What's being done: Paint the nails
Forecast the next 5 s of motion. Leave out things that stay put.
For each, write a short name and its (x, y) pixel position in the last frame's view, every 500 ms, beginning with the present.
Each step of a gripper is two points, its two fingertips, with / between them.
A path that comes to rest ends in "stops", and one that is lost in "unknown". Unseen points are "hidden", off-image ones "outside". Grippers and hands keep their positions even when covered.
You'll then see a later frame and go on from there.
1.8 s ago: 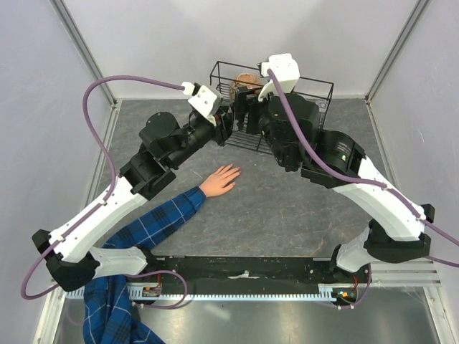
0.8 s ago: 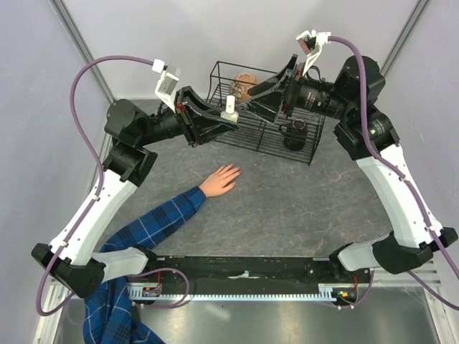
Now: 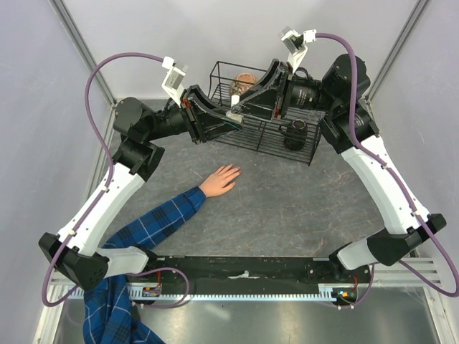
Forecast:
nail polish bottle with white cap: (235, 110) (232, 91) hidden hidden (230, 101) (237, 110) (239, 109) (235, 90) hidden hidden (236, 110)
robot's left gripper: (243, 121)/(243, 124) (241, 104)/(243, 107) (248, 101)/(252, 104) (239, 104)/(243, 107) (235, 109)/(237, 112) (244, 121)/(243, 124) (245, 120)/(245, 123) (246, 98)/(249, 101) (256, 108)/(259, 112) (243, 114)/(244, 118) (245, 120)/(244, 123)
robot's right gripper: (233, 108)/(233, 102) (228, 92)/(228, 92) (244, 93)/(247, 92) (227, 101)/(261, 92) (229, 121)/(246, 102) (239, 102)/(243, 94) (236, 105)/(236, 104) (237, 88)/(237, 88) (240, 99)/(262, 94) (234, 108)/(258, 93) (234, 110)/(239, 102)

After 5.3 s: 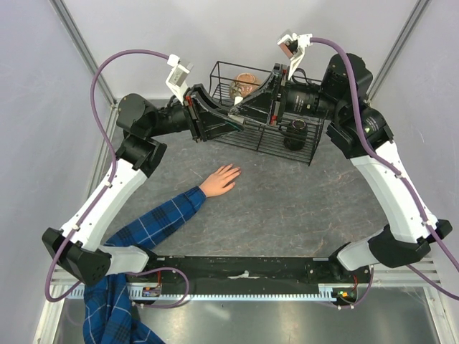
nail polish bottle with white cap: (236, 112) (243, 88) hidden (238, 104) (242, 113) (242, 107) hidden hidden hidden (234, 110) (234, 109)
robot's left gripper: (245, 122)/(244, 125) (250, 98)/(253, 101) (254, 111)/(257, 114) (246, 116)/(248, 118) (249, 123)/(249, 126) (249, 118)/(250, 120) (256, 103)/(260, 107) (250, 115)/(254, 119) (239, 115)/(240, 118) (242, 120)/(241, 123) (243, 115)/(243, 118)
robot's right gripper: (232, 109)/(233, 106) (240, 87)/(241, 87) (240, 101)/(271, 92) (242, 107)/(261, 95) (241, 106)/(245, 100) (241, 103)/(241, 103) (253, 93)/(253, 93) (238, 107)/(269, 97) (235, 104)/(248, 92) (232, 107)/(235, 101) (231, 102)/(231, 102)

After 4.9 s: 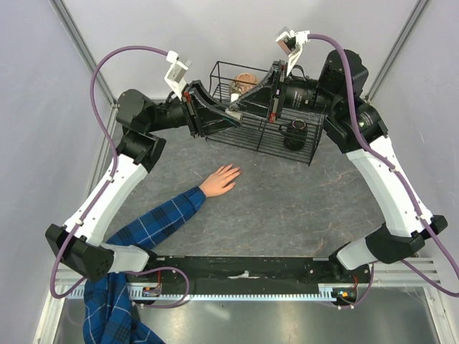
nail polish bottle with white cap: (234, 109) hidden hidden (237, 113) (236, 120) hidden hidden (233, 114) (233, 117) (235, 118) (250, 98)
robot's left gripper: (242, 118)/(242, 121) (254, 100)/(258, 104) (256, 118)/(259, 121) (245, 122)/(245, 126) (244, 129)/(243, 133) (248, 111)/(250, 114) (267, 112)/(271, 117) (241, 118)/(243, 122) (241, 129)/(240, 133) (241, 125)/(241, 128) (261, 104)/(265, 108)
robot's right gripper: (231, 104)/(231, 104) (248, 92)/(249, 92) (237, 107)/(266, 97) (226, 118)/(237, 107) (231, 112)/(233, 106) (233, 95)/(233, 95) (258, 99)/(270, 98) (235, 119)/(259, 105) (234, 111)/(238, 102) (230, 107)/(230, 107) (256, 91)/(259, 91)

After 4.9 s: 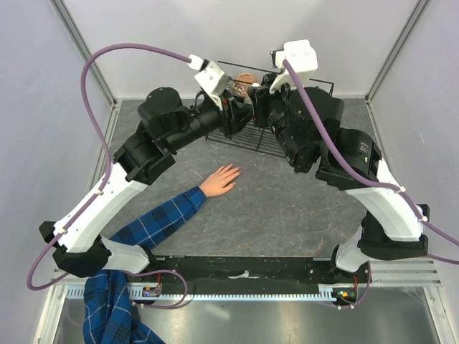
nail polish bottle with white cap: (252, 95) (243, 114) (231, 122) (230, 124) hidden (242, 120) (243, 127) hidden hidden hidden (292, 193)
robot's left gripper: (258, 102)/(262, 106) (248, 122)/(250, 125) (239, 131)/(238, 135) (239, 132)/(237, 135) (240, 108)/(244, 112) (246, 125)/(249, 130) (246, 131)/(248, 136) (216, 101)/(237, 120) (213, 105)/(234, 119) stops
robot's right gripper: (254, 89)/(254, 89) (245, 106)/(273, 93) (230, 111)/(239, 101) (226, 117)/(226, 117) (235, 100)/(235, 100) (232, 115)/(250, 103) (238, 117)/(238, 117) (288, 147)/(289, 147) (298, 181)/(299, 181) (293, 182)/(297, 183) (282, 167)/(305, 170)

